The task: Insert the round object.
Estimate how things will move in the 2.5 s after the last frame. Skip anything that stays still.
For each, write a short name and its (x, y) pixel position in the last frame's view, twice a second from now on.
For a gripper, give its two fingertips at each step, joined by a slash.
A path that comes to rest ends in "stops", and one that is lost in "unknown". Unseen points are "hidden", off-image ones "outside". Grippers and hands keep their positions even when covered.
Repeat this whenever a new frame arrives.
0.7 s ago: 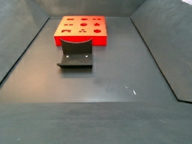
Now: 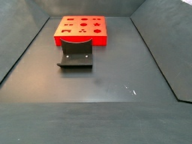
green cylindrical peg: hidden (85, 3) (81, 6) (80, 11) (82, 14) (84, 17)
robot gripper: outside outside outside (75, 8)/(84, 8) (77, 12)/(86, 12) (79, 16)/(88, 16)

